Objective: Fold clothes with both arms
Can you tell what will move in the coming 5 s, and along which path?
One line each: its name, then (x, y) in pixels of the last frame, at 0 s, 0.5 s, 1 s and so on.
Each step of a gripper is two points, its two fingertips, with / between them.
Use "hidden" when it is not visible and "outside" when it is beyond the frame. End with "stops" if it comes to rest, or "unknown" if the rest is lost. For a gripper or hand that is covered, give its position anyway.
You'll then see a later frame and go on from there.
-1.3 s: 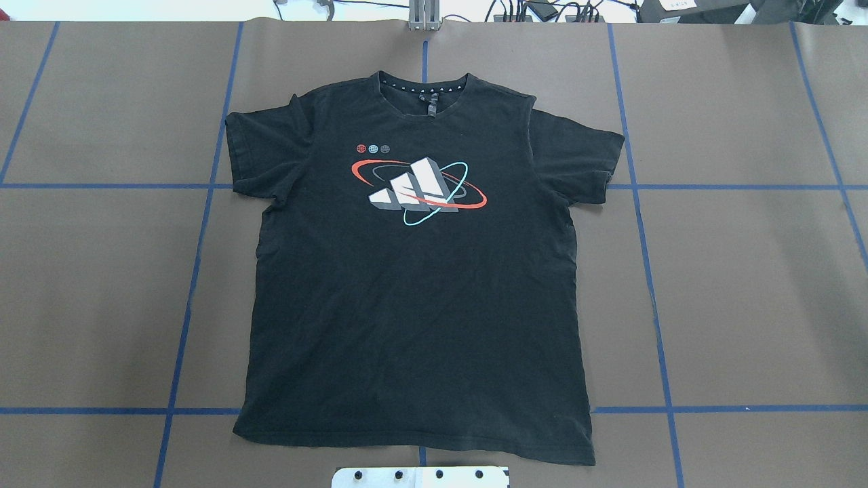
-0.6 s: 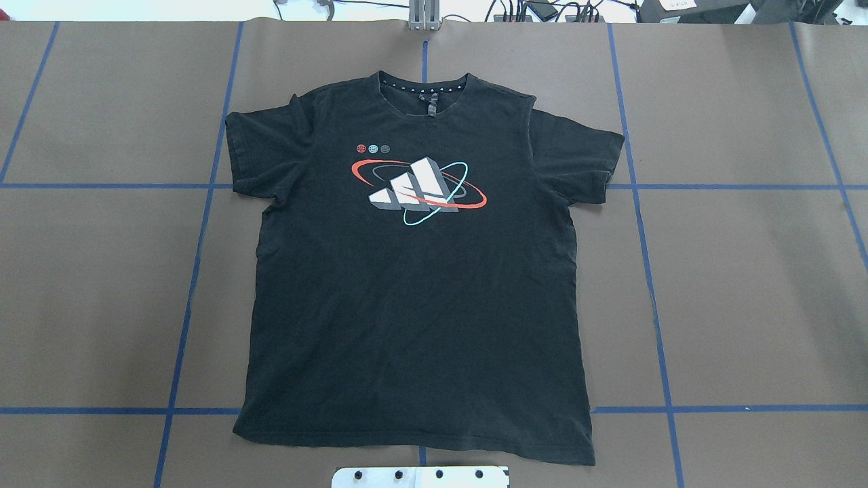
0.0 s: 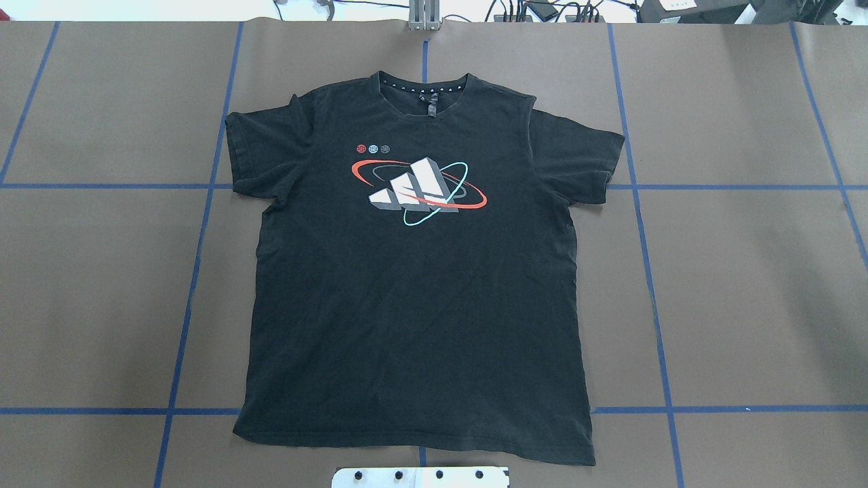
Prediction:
robot's right gripper: outside (760, 164)/(803, 152) (647, 126)/(690, 120) (617, 128)/(658, 122) (608, 133)/(644, 126) (606, 140)/(639, 133) (608, 144)/(636, 138) (616, 145)/(628, 142) (613, 131)/(613, 131) (558, 135)/(559, 135) (494, 146)/(494, 146)

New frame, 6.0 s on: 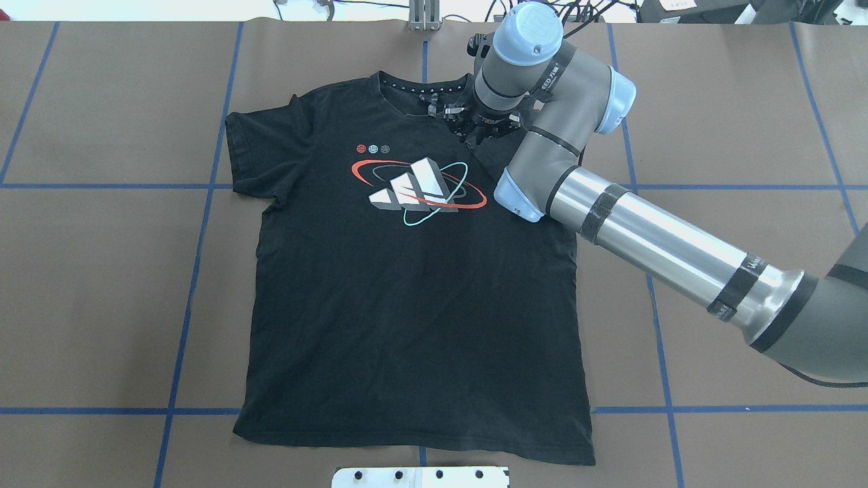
robot's left gripper: outside outside (104, 85)/(147, 91) (180, 96)/(214, 106) (209, 104)/(236, 115) (219, 111)/(243, 120) (225, 116)/(244, 124) (225, 119)/(241, 125) (228, 113)/(228, 113) (228, 102)/(229, 103) (318, 105)/(318, 105)
robot's right gripper: (466, 140)/(474, 141) (442, 131)/(483, 139) (500, 161)/(544, 171) (544, 179)/(588, 189) (563, 182)/(608, 192) stops

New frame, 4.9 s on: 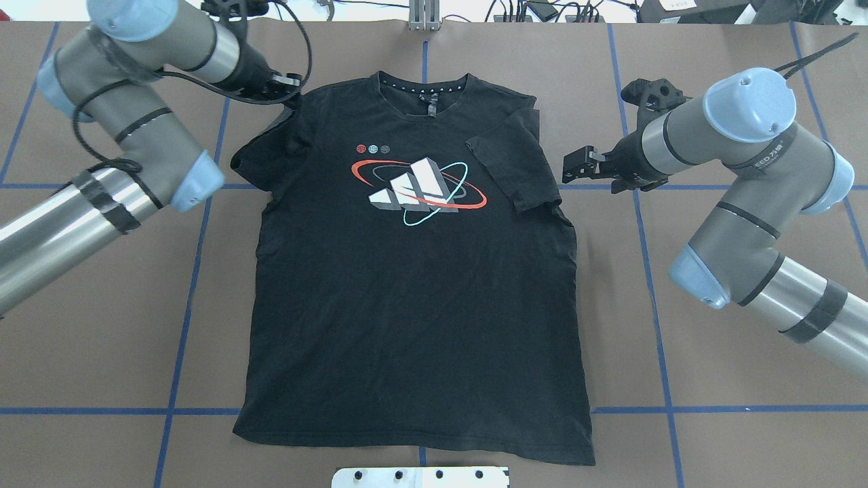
robot's left gripper: (295, 105)/(296, 105) (337, 105)/(338, 105) (332, 99)/(355, 98) (299, 113)/(345, 108) (272, 138)/(318, 132) (271, 144)/(317, 135) stops
robot's right gripper: (566, 179)/(610, 188) (565, 178)/(610, 188) (561, 176)/(606, 186) (522, 199)/(566, 220) (524, 328)/(574, 356) (556, 416)/(601, 442) (567, 433)/(607, 456) (568, 440)/(603, 459) (569, 450)/(602, 469) (575, 455)/(600, 470) (588, 462)/(589, 462)

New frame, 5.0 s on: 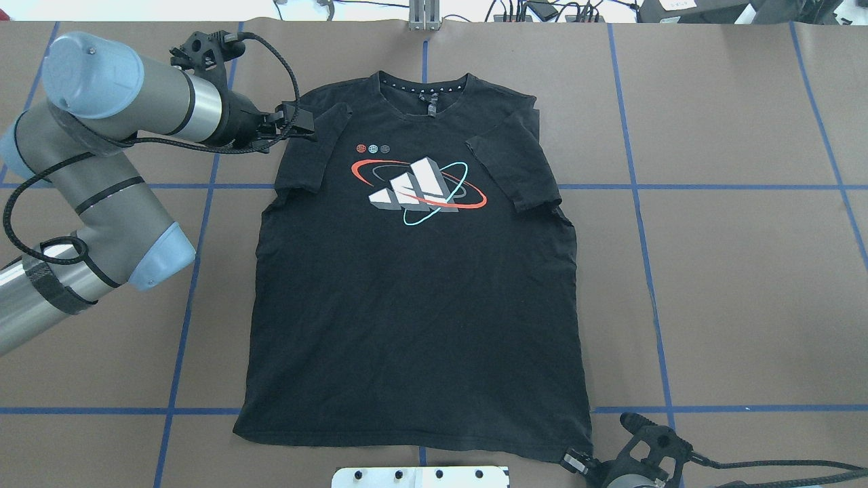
black printed T-shirt: (416, 270) (416, 270) (418, 274) (420, 282) (420, 282) (420, 282) (420, 282) (420, 282) (420, 282) (422, 287) (425, 290)
robot's left gripper: (270, 147)/(316, 137) (271, 159)/(315, 145) (236, 263)/(282, 244) (235, 398)/(286, 375) (234, 468)/(283, 444) (232, 460)/(273, 439) (219, 446)/(258, 427) (222, 443)/(254, 427) (238, 424)/(239, 423) (229, 423)/(230, 423) (233, 429)/(234, 429)
robot's right gripper: (588, 462)/(589, 462) (585, 464)/(586, 465) (590, 480)/(591, 480) (590, 487)/(591, 487) outside outside outside outside outside outside (615, 486)/(616, 486)

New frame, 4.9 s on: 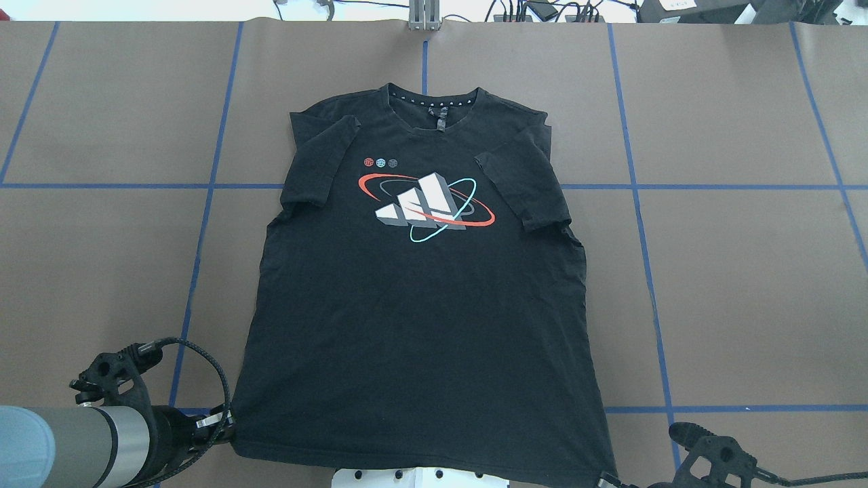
black printed T-shirt: (425, 291) (426, 269) (422, 227) (414, 198) (413, 184) (412, 178) (411, 173) stops
robot's left gripper: (231, 431)/(232, 431) (256, 357)/(257, 357) (256, 228)/(257, 227) (229, 142)/(230, 142) (253, 95)/(253, 95) (261, 81)/(261, 81) (248, 83)/(270, 72) (247, 81)/(270, 70) (243, 79)/(267, 68) (239, 74)/(263, 62) (235, 73)/(259, 61)
robot's right gripper: outside (614, 424)/(615, 425) (597, 282)/(598, 283) (605, 171)/(606, 172) (579, 115)/(580, 116) (568, 113)/(569, 113) (538, 85)/(558, 96) (523, 117)/(550, 139) (533, 196)/(565, 223) (533, 217)/(565, 242) (521, 204)/(552, 226)

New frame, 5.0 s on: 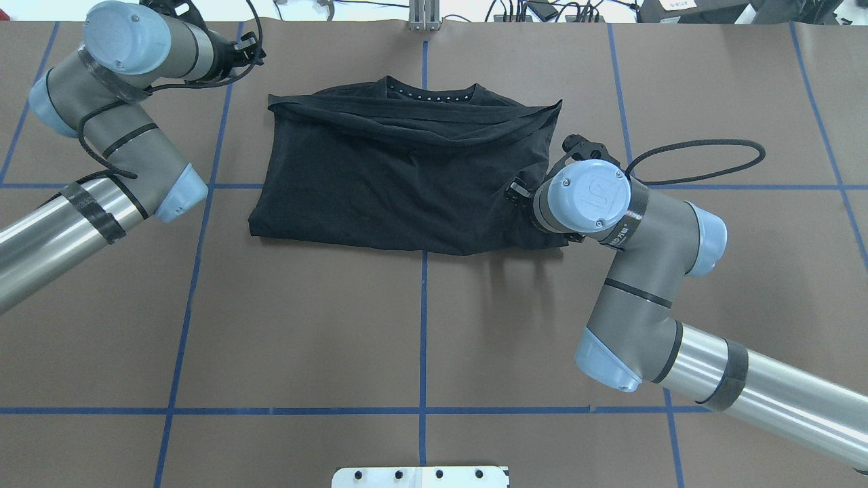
robot's right gripper: (521, 204)/(552, 225) (526, 195)/(560, 213) (533, 200)/(557, 213) (561, 213)/(561, 213) (576, 218)/(576, 218) (552, 237)/(562, 240) (529, 249)/(567, 253) (534, 243)/(574, 240) (542, 236)/(579, 231) (539, 230)/(571, 226) (552, 227)/(552, 227)

